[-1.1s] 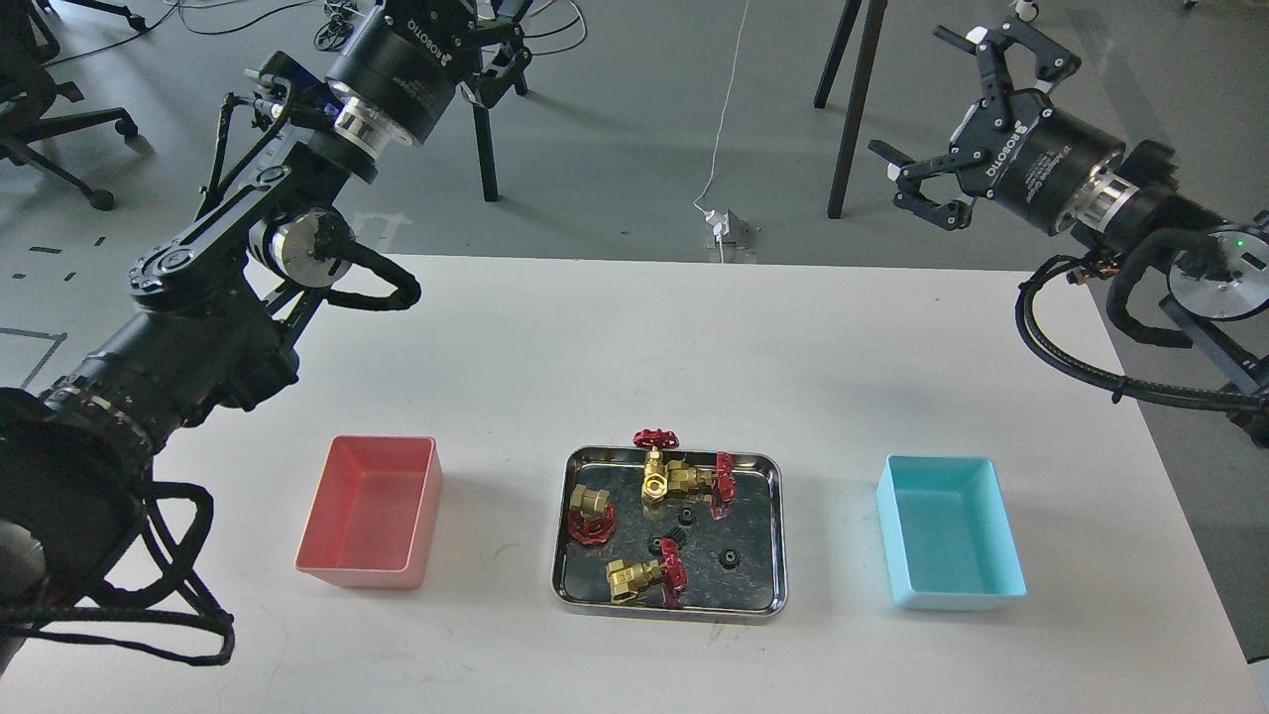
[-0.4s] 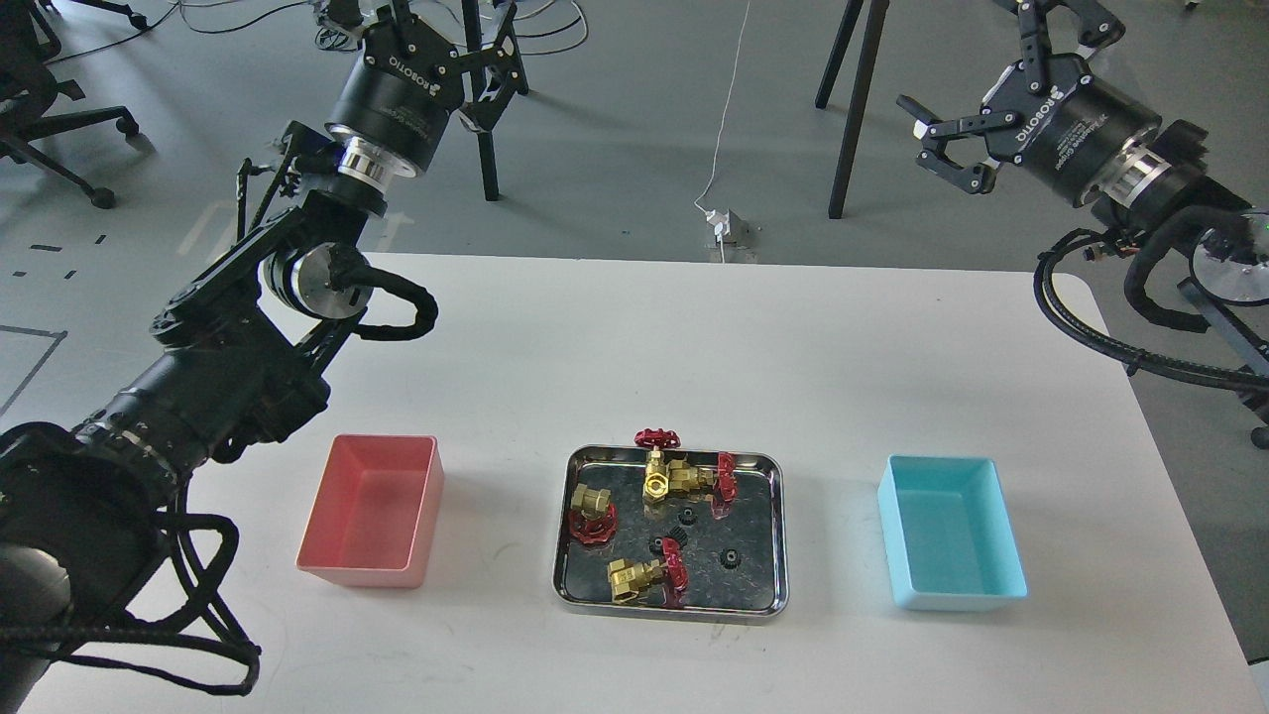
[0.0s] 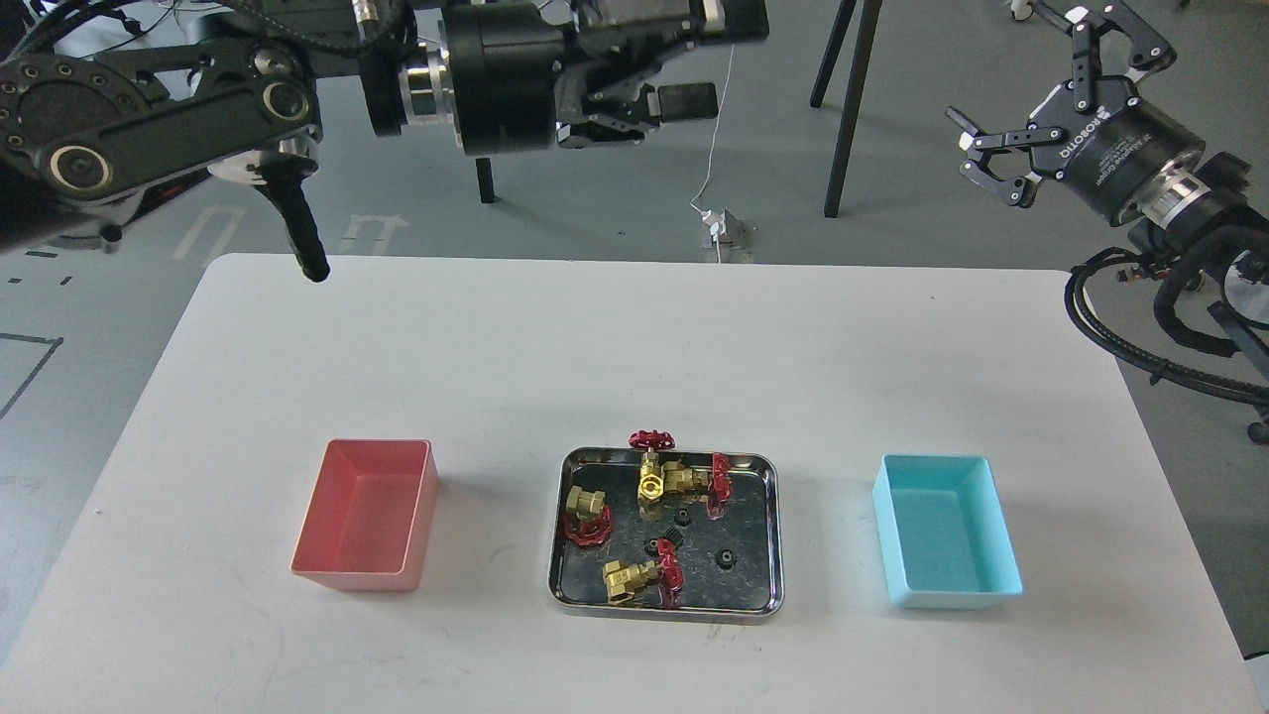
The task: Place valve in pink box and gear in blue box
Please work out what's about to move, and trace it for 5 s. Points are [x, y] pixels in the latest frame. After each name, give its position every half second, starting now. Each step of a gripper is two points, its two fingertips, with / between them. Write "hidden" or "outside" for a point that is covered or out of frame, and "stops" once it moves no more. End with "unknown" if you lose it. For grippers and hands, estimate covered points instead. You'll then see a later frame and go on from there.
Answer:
brass valve with red handwheel: [589, 516] [589, 516] [589, 516] [589, 516] [589, 516] [590, 517] [593, 504] [601, 455] [464, 392] [376, 465] [389, 492]
robot's left gripper: outside/[698, 84] [559, 505]/[537, 428] [587, 522]/[564, 458] [597, 533]/[575, 474] [587, 541]/[571, 493] [598, 524]/[590, 499] [600, 513]/[596, 501] [602, 459]/[598, 449] [456, 377]/[450, 367] [371, 457]/[364, 448] [387, 482]/[381, 472]
robot's right gripper: [1031, 8]/[949, 104] [979, 14]/[901, 108] outside/[857, 92] [935, 10]/[865, 102] [933, 32]/[864, 121] [933, 40]/[864, 128] [933, 47]/[865, 134] [934, 28]/[863, 116] outside outside outside

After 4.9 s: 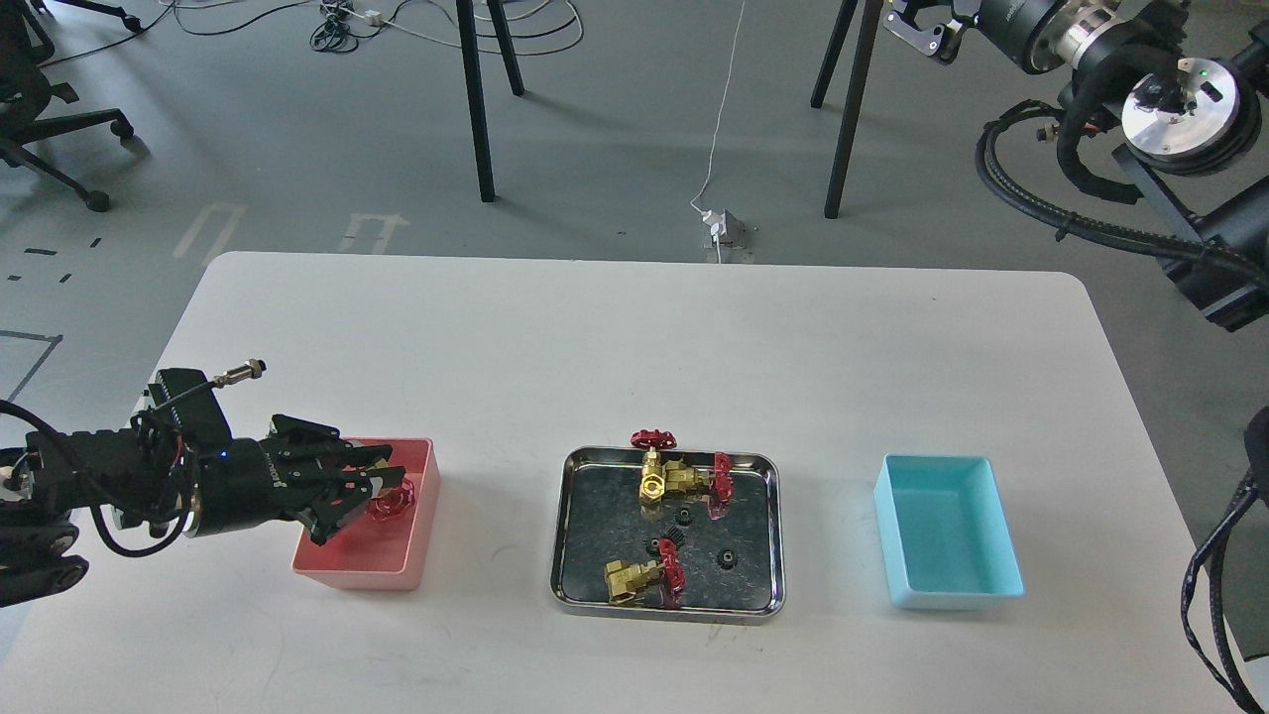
small black gear: [728, 557] [728, 557] [728, 557] [728, 557] [728, 557] hidden hidden hidden hidden [730, 557] [825, 442]
robot's left gripper: [388, 481]/[382, 471] [389, 505]/[372, 477] [406, 404]/[367, 369] outside outside/[512, 22] outside/[516, 29] outside/[528, 45] outside/[525, 59] outside/[522, 63] outside/[521, 69] outside/[554, 77]
robot's right gripper: outside outside outside/[852, 43] [710, 276]/[782, 257] [691, 503]/[713, 471] [692, 554]/[714, 514] [710, 572]/[732, 535] [701, 575]/[720, 544] [710, 568]/[719, 554] [731, 546]/[733, 543] [865, 405]/[868, 403]

